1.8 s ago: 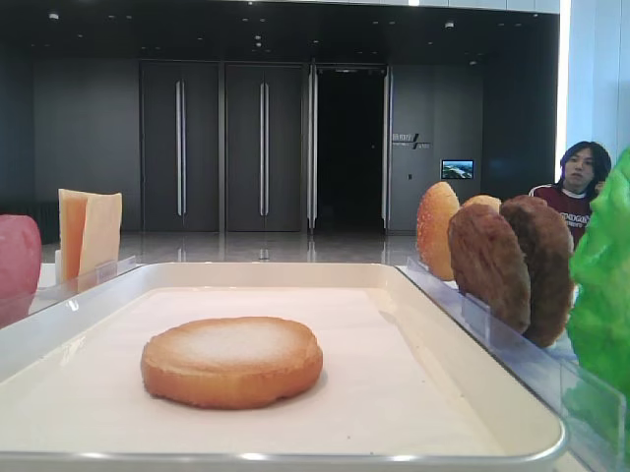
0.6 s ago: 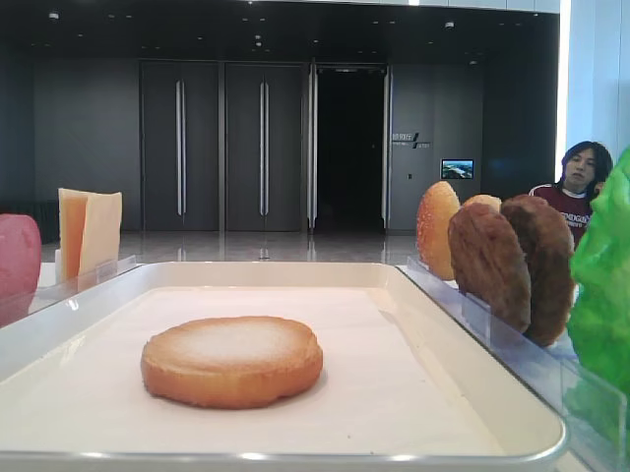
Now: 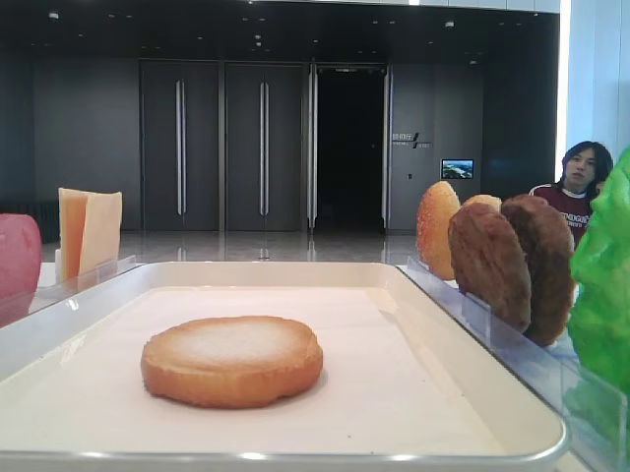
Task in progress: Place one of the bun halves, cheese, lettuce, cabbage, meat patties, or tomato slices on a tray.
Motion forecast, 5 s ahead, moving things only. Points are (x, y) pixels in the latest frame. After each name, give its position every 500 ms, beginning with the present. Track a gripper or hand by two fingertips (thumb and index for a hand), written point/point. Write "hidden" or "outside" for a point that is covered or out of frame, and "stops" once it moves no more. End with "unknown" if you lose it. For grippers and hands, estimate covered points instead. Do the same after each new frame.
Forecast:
green lettuce leaf: (628, 280) (628, 280) (628, 280) (628, 280) (628, 280) (628, 280) (628, 280) (607, 203) (422, 77) (198, 28) (97, 136)
robot's right gripper: outside outside outside (592, 104)/outside (614, 142)/outside outside outside (628, 116)/outside outside outside (126, 29)/(135, 41)

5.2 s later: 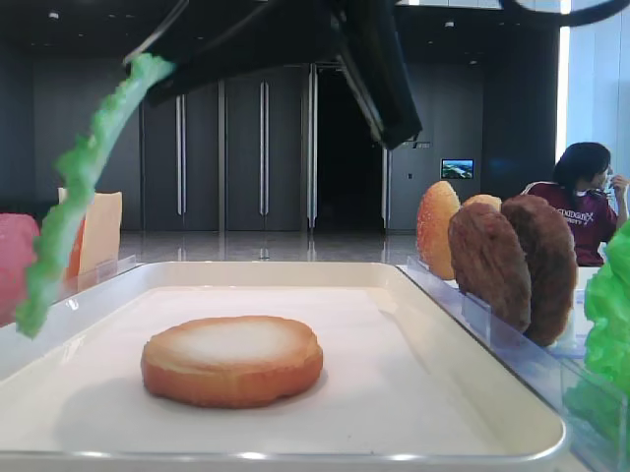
green lettuce leaf: (83, 191) (136, 237) (164, 257) (173, 273) (193, 292) (212, 309) (230, 335) (233, 339) stops
person's hand: (610, 185)/(612, 177) (588, 189)/(586, 183) (579, 201)/(573, 194) (573, 231)/(568, 227) (573, 234)/(568, 232) (574, 230)/(568, 228) (572, 212)/(567, 210) (583, 191)/(580, 188) (591, 186)/(591, 179) (596, 183)/(599, 176) (595, 184)/(599, 176)
robot's right gripper: (121, 95)/(130, 106) (168, 156)/(176, 164) (200, 177)/(207, 185) (202, 197)/(209, 204) (226, 216)/(233, 223) (256, 243)/(269, 253) (238, 212)/(298, 253) (343, 98)/(397, 139) outside outside outside

